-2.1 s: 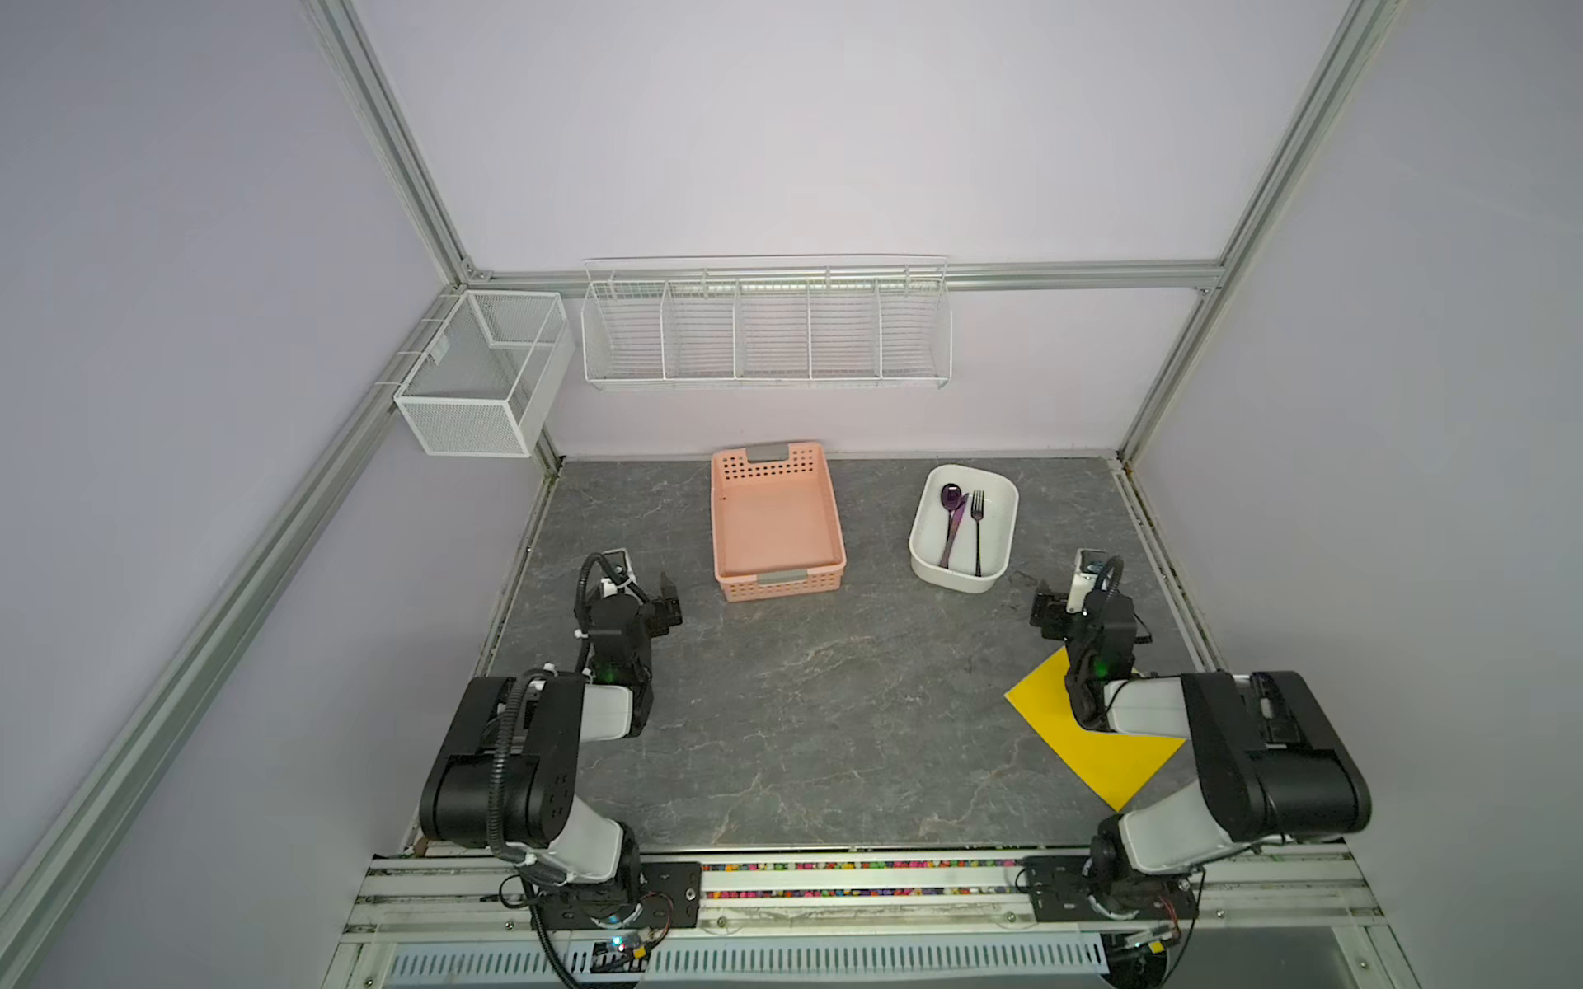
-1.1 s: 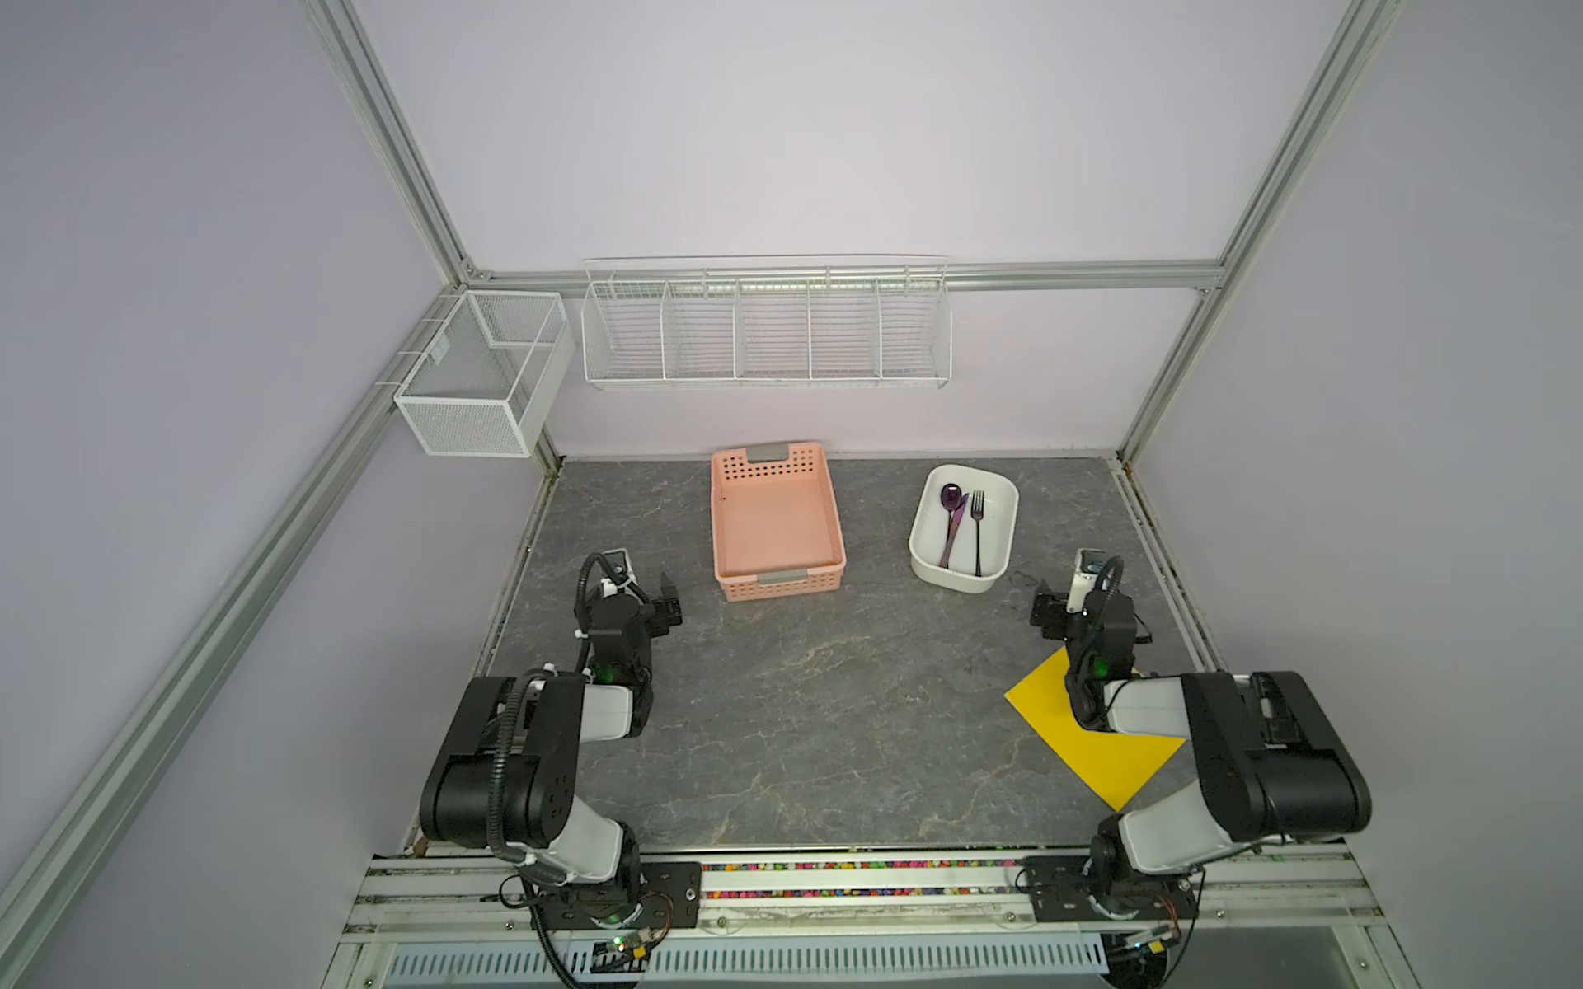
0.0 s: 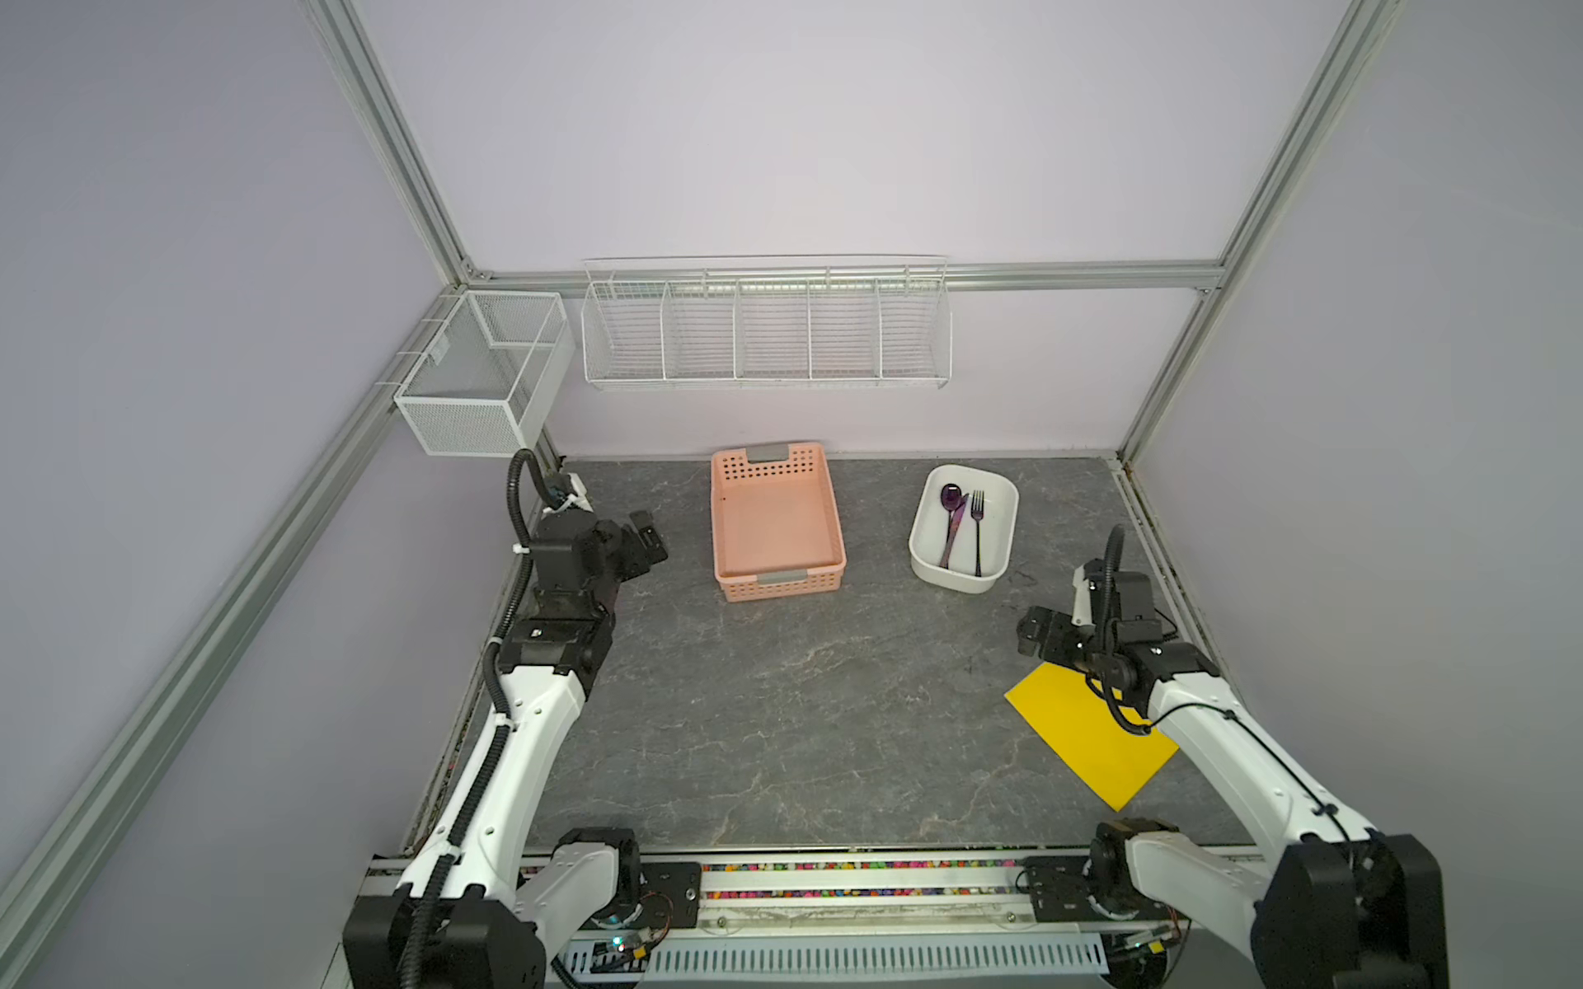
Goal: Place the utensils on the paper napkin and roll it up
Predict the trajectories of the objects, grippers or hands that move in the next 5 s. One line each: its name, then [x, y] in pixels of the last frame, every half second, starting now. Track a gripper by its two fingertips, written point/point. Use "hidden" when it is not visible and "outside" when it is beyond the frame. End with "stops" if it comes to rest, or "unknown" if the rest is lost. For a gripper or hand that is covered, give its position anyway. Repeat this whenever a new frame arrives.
yellow paper napkin: [1096, 719] [1096, 719] [1059, 701] [953, 684] [871, 688] stops
robot's left gripper: [582, 538]/[646, 513] [610, 546]/[675, 531] [611, 555]/[676, 540] stops
robot's right gripper: [1020, 626]/[1078, 643] [992, 673]/[1045, 695] [947, 677]/[999, 691] [833, 677]/[885, 686] [761, 680]/[810, 692] [764, 678]/[815, 689] [786, 649]/[836, 657] [874, 553]/[921, 560] [885, 545]/[927, 549] [883, 566]/[919, 567] [904, 588]/[940, 586]

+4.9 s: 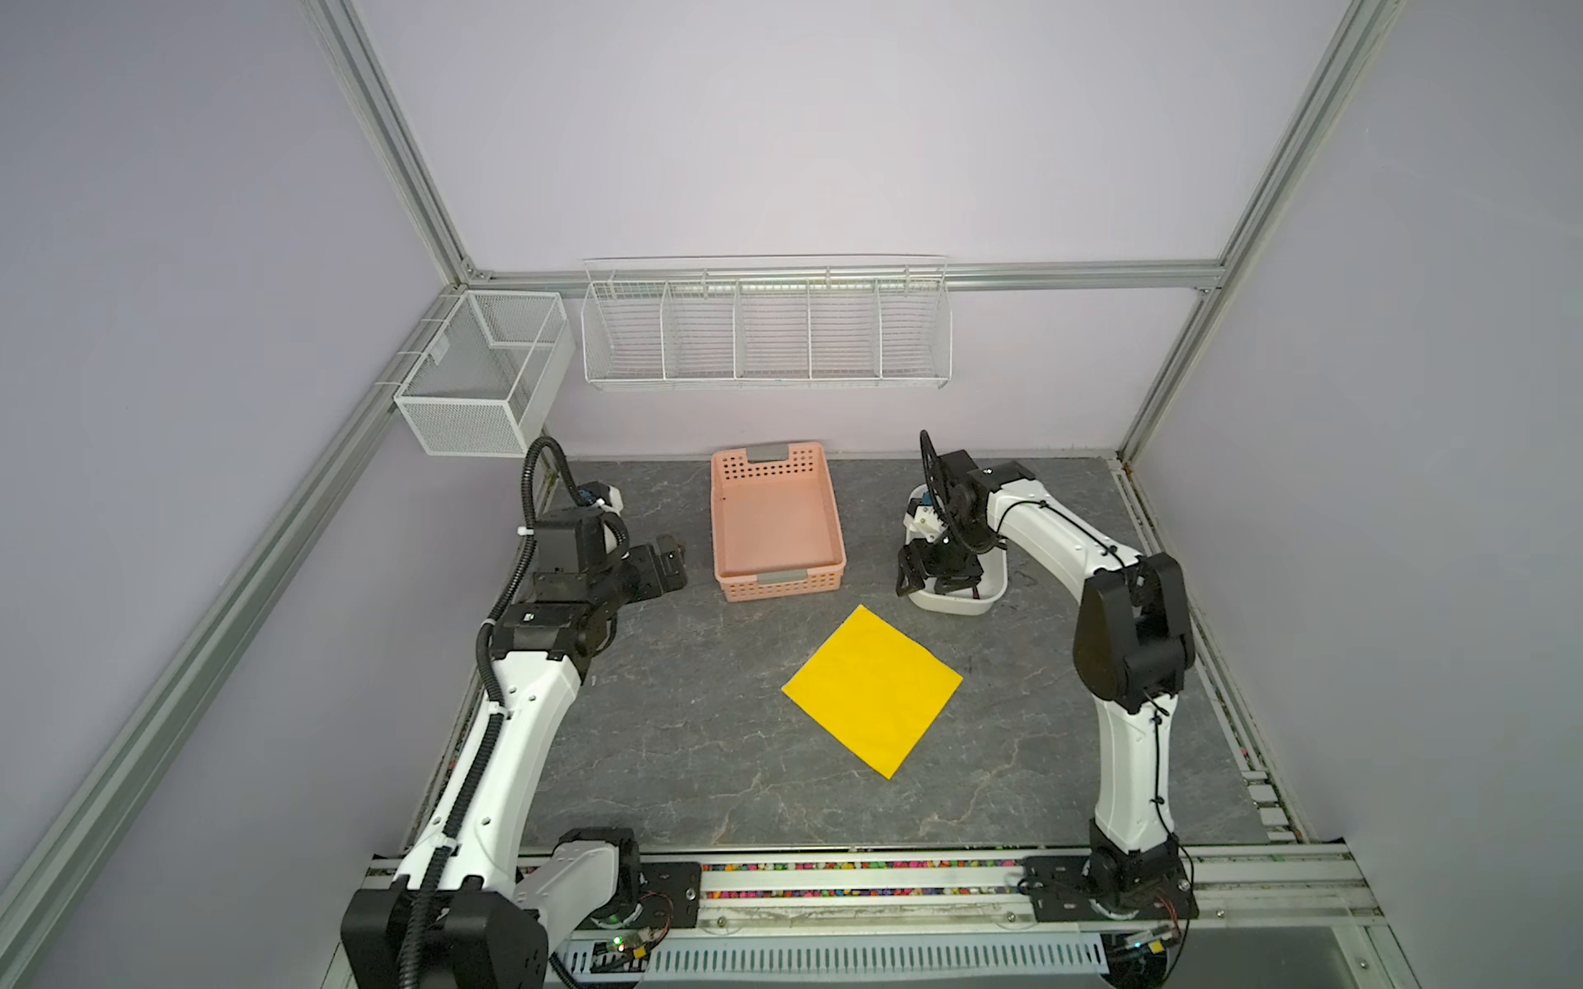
purple spoon: [940, 546] [940, 549] [940, 549] [940, 549] [940, 549] [940, 549] [940, 548] [943, 544] [951, 541] [958, 564] [941, 637]
robot's right gripper: [900, 593]/[936, 591] [926, 556]/[953, 557] [928, 541]/[945, 542] [933, 541]/[944, 542] [932, 542]/[940, 542] [932, 539]/[938, 540] [934, 538]/[936, 538] [937, 515]/[938, 515] [947, 515]/[949, 516] [956, 532]/[957, 532] [937, 609]/[939, 609]

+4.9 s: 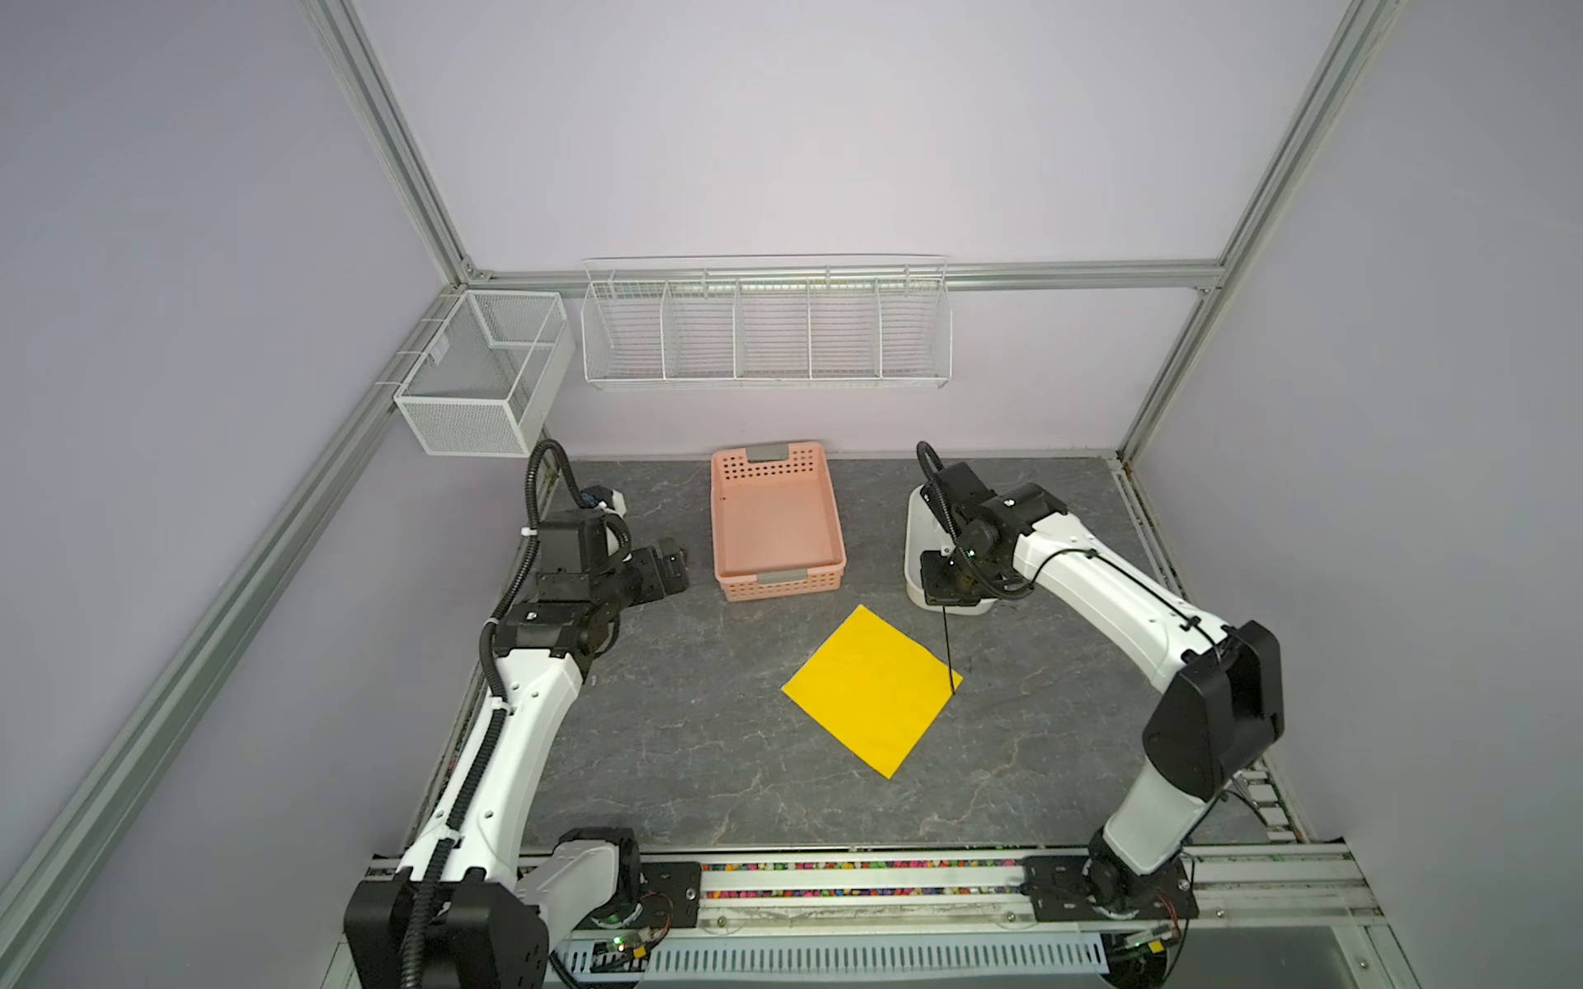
purple spoon: [947, 630] [898, 682] [863, 670] [861, 670] [853, 662] [851, 661] [851, 660] [849, 658] [862, 669] stops
robot's right gripper: [942, 597]/[943, 597] [895, 651]/[897, 651] [862, 643]/[864, 642] [859, 643]/[861, 643] [846, 640]/[858, 640] [848, 640]/[856, 640] [850, 639]/[853, 639] [847, 637]/[849, 637] [867, 655]/[869, 655] stops

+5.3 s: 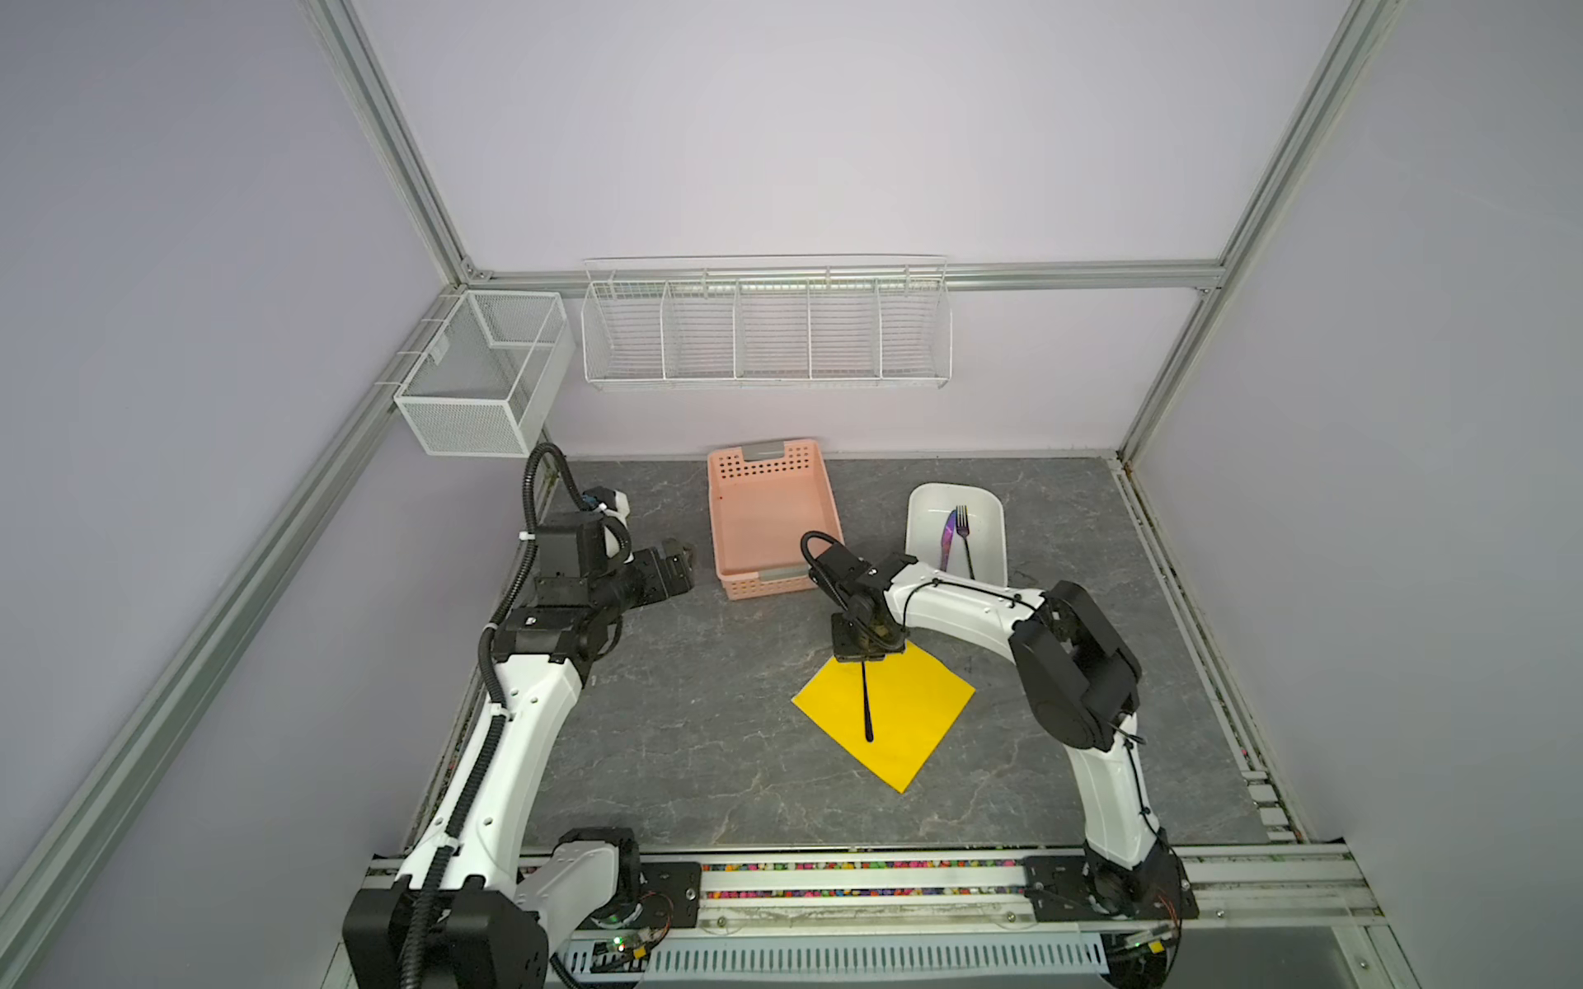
robot's right gripper: [861, 652]/[863, 652] [863, 653]/[868, 653] [866, 631]/[881, 631] [939, 549]/[955, 551] [965, 546]/[978, 547] [960, 534]/[970, 534] [970, 537]/[979, 538] [965, 540]/[973, 541] stops

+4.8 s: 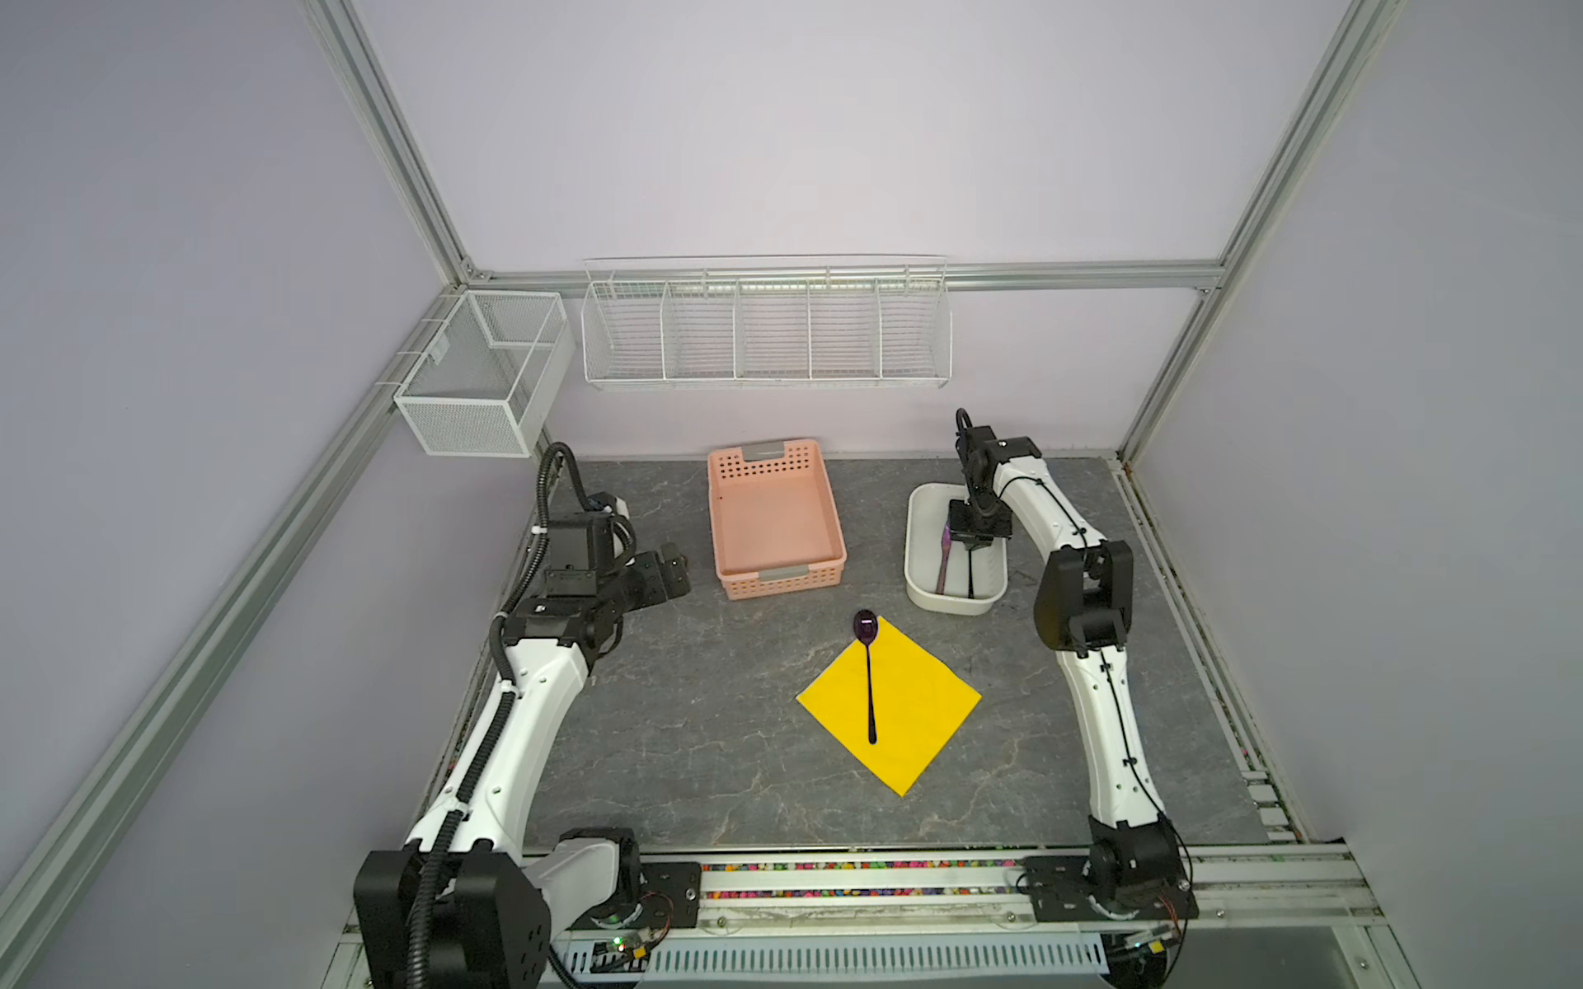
purple fork: [972, 551] [970, 541] [970, 559] [934, 615] [902, 662] [890, 671] stops
robot's right gripper: [969, 546]/[971, 546] [968, 520]/[970, 520] [968, 533]/[969, 533] [938, 588]/[940, 589] [894, 636]/[896, 636] [886, 648]/[888, 648] [887, 649]/[888, 649] [887, 655]/[889, 655] [883, 654]/[885, 654] [881, 655]/[889, 655] [890, 630]/[899, 630]

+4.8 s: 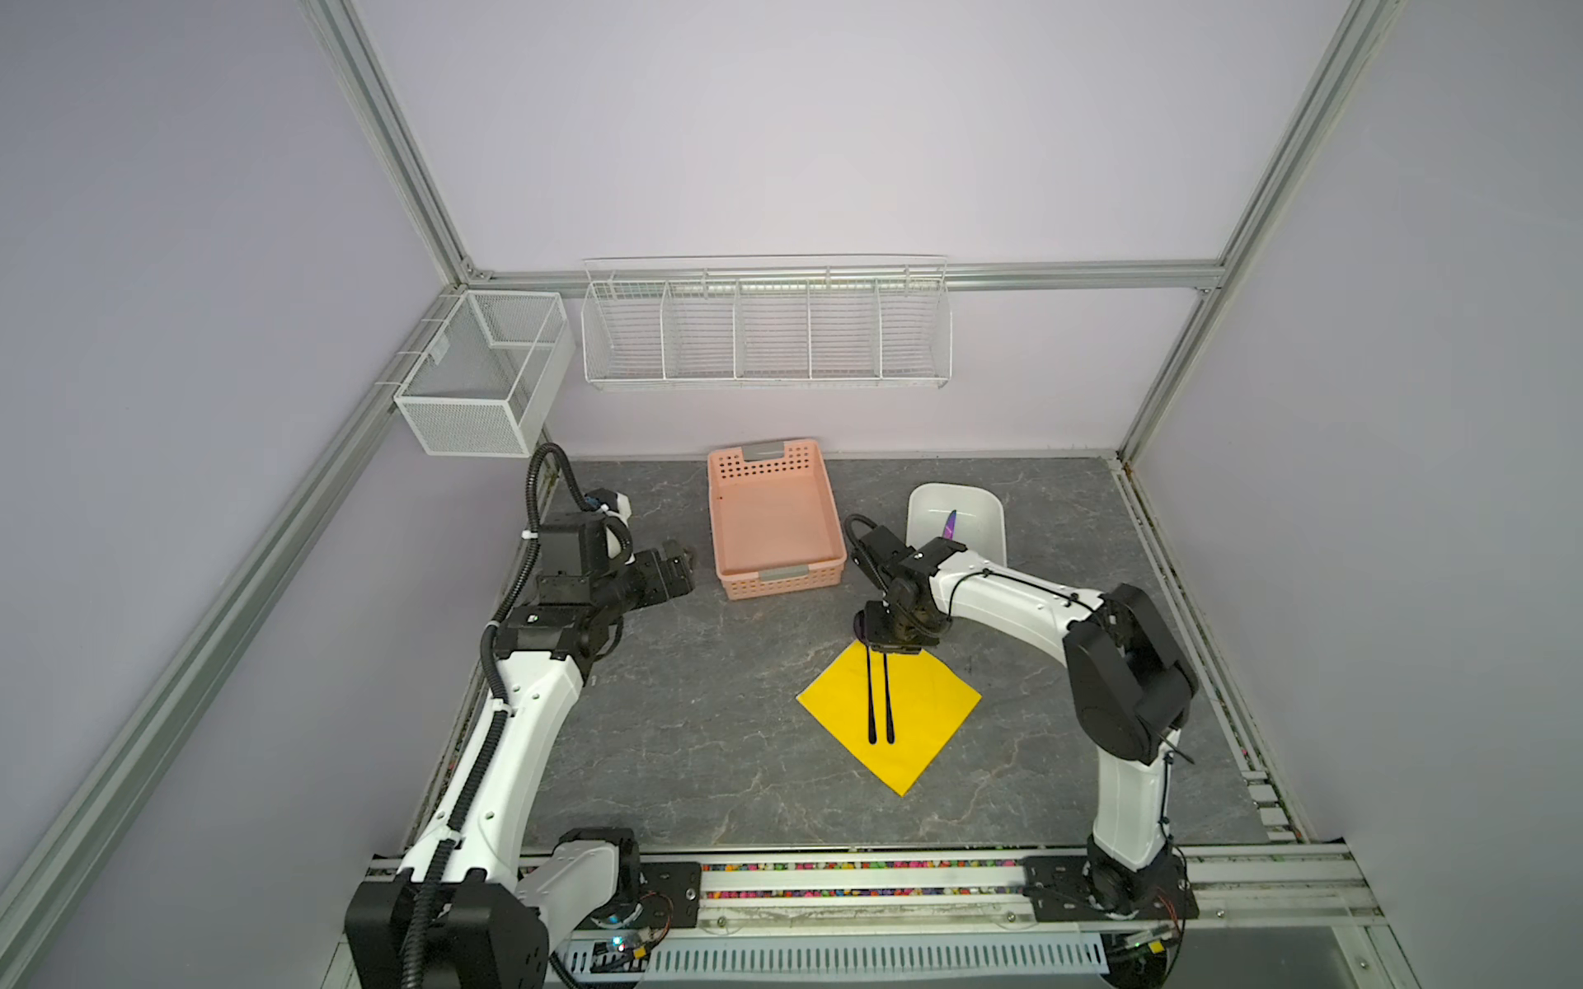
robot's right gripper: [885, 647]/[894, 647] [910, 604]/[918, 605] [951, 567]/[960, 568] [948, 560]/[960, 561] [945, 554]/[956, 555] [941, 560]/[952, 561] [940, 564]/[949, 566] [943, 564]/[949, 565] [949, 563]/[954, 564] [956, 547]/[961, 548] [961, 525]/[965, 526]

